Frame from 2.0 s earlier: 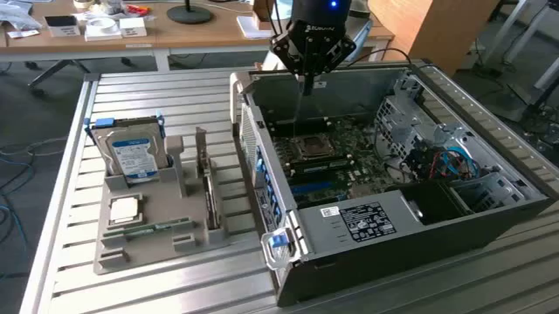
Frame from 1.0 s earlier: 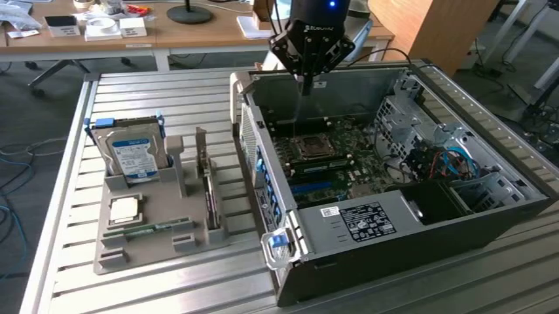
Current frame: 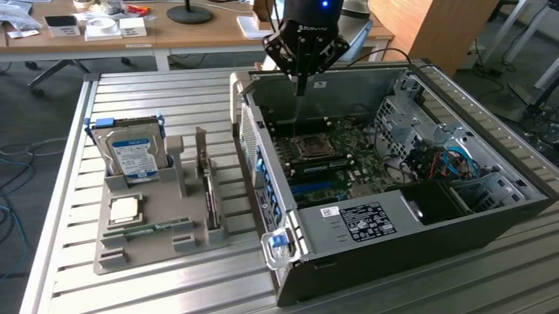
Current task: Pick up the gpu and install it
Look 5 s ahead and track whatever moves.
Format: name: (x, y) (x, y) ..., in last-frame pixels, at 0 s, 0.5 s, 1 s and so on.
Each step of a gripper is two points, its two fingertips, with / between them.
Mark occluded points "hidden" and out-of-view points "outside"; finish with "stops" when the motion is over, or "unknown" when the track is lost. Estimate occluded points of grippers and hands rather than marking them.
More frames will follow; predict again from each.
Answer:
gripper: (298, 92)/(297, 92) (295, 92)/(295, 92) (293, 92)/(293, 92) (290, 92)/(290, 92) (288, 92)/(287, 92) (285, 93)/(284, 93) (280, 93)/(280, 93) (276, 93)/(275, 93) (269, 94)/(269, 94) (263, 94)/(263, 94) (256, 95)/(256, 95)

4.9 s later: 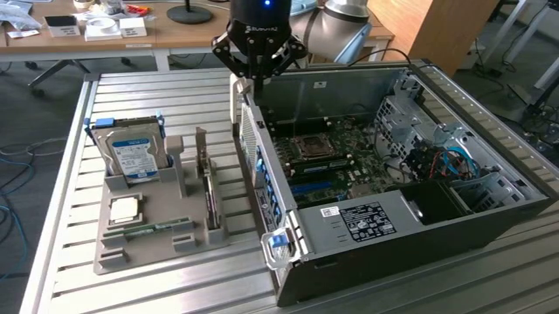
gripper: (258, 95)/(258, 95) (251, 95)/(251, 95) (244, 96)/(244, 96) (239, 96)/(239, 96) (237, 97)/(236, 97) (236, 97)/(236, 97) (235, 97)/(235, 97) (233, 97)/(232, 97) (229, 97)/(229, 97) stops

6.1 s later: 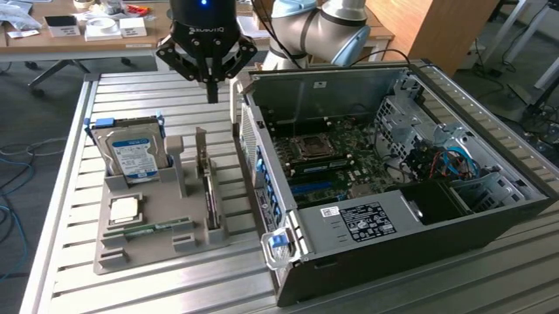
gripper: (213, 99)/(212, 99) (208, 99)/(208, 99) (205, 99)/(205, 100) (205, 100)/(204, 100) (205, 103)/(205, 103) (206, 108)/(206, 108) (205, 113)/(204, 113) (203, 116)/(203, 116) (201, 118)/(201, 118) (200, 122)/(200, 122) (200, 124)/(199, 124)

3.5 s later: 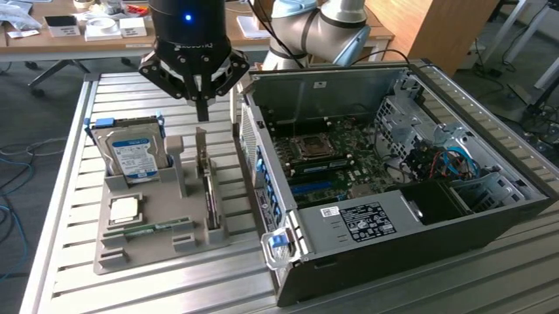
gripper: (203, 116)/(203, 116) (201, 118)/(201, 118) (200, 122)/(200, 122) (200, 124)/(199, 124) (200, 125)/(199, 125) (200, 126)/(200, 126) (200, 127)/(200, 127) (200, 127)/(200, 127) (200, 127)/(200, 127) (200, 127)/(200, 127) (207, 127)/(193, 128)

